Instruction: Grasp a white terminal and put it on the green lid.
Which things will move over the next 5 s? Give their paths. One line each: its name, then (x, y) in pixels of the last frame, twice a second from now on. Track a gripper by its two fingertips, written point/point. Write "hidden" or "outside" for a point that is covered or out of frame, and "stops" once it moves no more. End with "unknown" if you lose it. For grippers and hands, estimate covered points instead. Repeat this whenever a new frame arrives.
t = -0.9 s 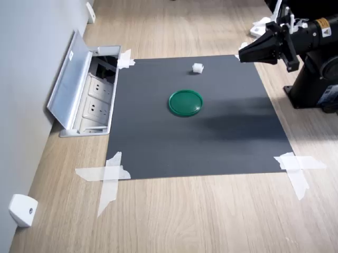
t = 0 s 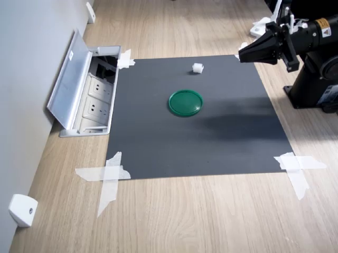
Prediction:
black robot gripper: (240, 58)/(239, 54) (240, 58)/(239, 54) (239, 45)/(238, 41) (252, 54)/(250, 51) (248, 67)/(242, 62) (228, 61)/(223, 51) (208, 53)/(206, 40) (204, 63)/(202, 49) (201, 67)/(200, 55) (201, 66)/(200, 59) (202, 65)/(201, 61)

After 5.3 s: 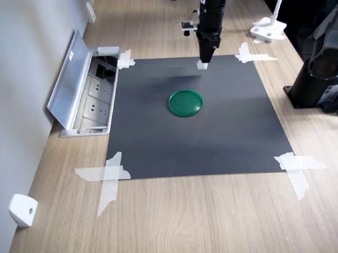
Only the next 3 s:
white terminal: (202, 64) (194, 83) (190, 94) (188, 96) stops
black robot gripper: (205, 63)/(203, 59) (198, 80)/(194, 76) (194, 91)/(189, 88) (192, 94)/(184, 86) (190, 83)/(180, 69) (192, 47)/(187, 38) (223, 34)/(221, 28)

